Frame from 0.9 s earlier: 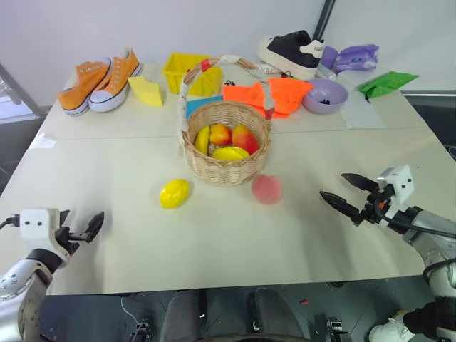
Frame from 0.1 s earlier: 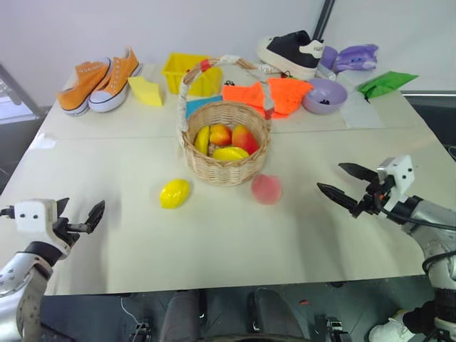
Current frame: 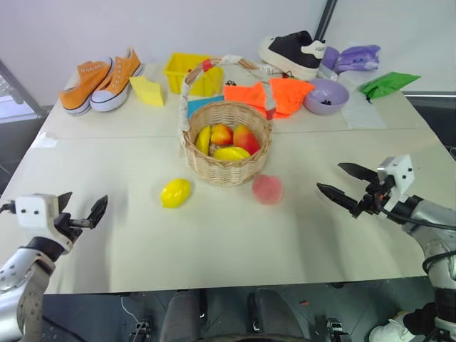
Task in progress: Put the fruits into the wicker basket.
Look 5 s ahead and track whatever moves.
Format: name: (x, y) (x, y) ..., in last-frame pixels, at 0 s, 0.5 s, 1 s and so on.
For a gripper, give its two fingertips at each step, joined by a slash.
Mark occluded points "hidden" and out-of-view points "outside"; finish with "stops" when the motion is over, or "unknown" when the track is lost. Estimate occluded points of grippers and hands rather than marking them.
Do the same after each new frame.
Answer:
yellow lemon: (175, 193) (175, 193) (175, 193) (200, 167) (226, 140) (222, 137) (220, 138) (214, 138) (216, 137) (217, 136) (270, 134)
pink peach: (266, 189) (266, 189) (266, 189) (266, 189) (266, 189) (266, 189) (270, 187) (261, 134) (255, 134) (249, 134) (301, 136)
wicker fruit basket: (226, 134) (226, 134) (226, 134) (226, 134) (226, 134) (226, 134) (226, 134) (226, 134) (226, 134) (226, 134) (280, 131)
left gripper: (72, 192)/(107, 195) (150, 167)/(175, 185) (163, 184)/(185, 204) (188, 159)/(210, 177) (212, 133)/(234, 150) (199, 148)/(217, 175) (212, 176)/(224, 212) (185, 172)/(202, 201) (188, 163)/(206, 192) (191, 154)/(211, 183) (197, 152)/(216, 181)
right gripper: (338, 165)/(316, 183) (289, 168)/(278, 202) (267, 189)/(258, 229) (267, 183)/(256, 221) (266, 177)/(253, 213) (278, 168)/(260, 193) (272, 174)/(258, 190) (269, 115)/(249, 140) (273, 106)/(251, 127) (277, 97)/(253, 114) (324, 109)/(309, 120)

